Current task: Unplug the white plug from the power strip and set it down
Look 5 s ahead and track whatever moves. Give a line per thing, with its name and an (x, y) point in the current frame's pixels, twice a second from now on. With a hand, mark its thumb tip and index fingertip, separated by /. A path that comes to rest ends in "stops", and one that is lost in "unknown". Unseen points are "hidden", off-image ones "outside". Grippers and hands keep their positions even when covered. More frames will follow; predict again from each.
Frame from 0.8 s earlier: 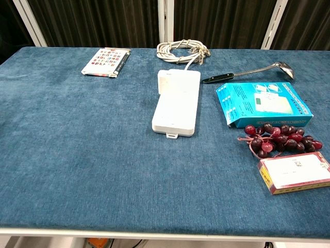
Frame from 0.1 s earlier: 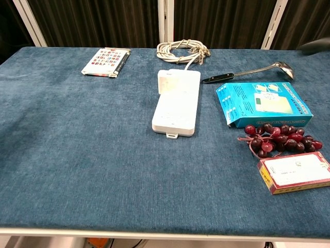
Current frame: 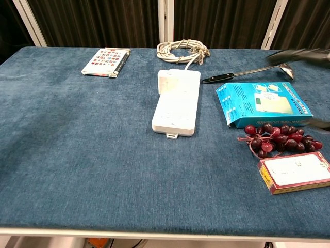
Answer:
white plug: (169, 82) (169, 82) (169, 82) (169, 82) (168, 82) (167, 81) (165, 80) (160, 65) (134, 73) (113, 80) (112, 82)
left hand: outside (129, 71)/(156, 43) (157, 85)/(180, 63) (167, 91)/(184, 77) (170, 90)/(181, 82) (171, 85)/(179, 78) (169, 82)/(176, 74) (163, 68)/(172, 59) (121, 67)/(137, 38) (88, 67)/(109, 21) outside
right hand: (301, 121)/(268, 59) (219, 136)/(186, 91) (196, 143)/(165, 104) (193, 147)/(163, 109) (192, 148)/(163, 111) (191, 147)/(162, 112) (190, 148)/(161, 113) (191, 147)/(162, 113) (226, 116)/(195, 74) (255, 90)/(222, 42) outside

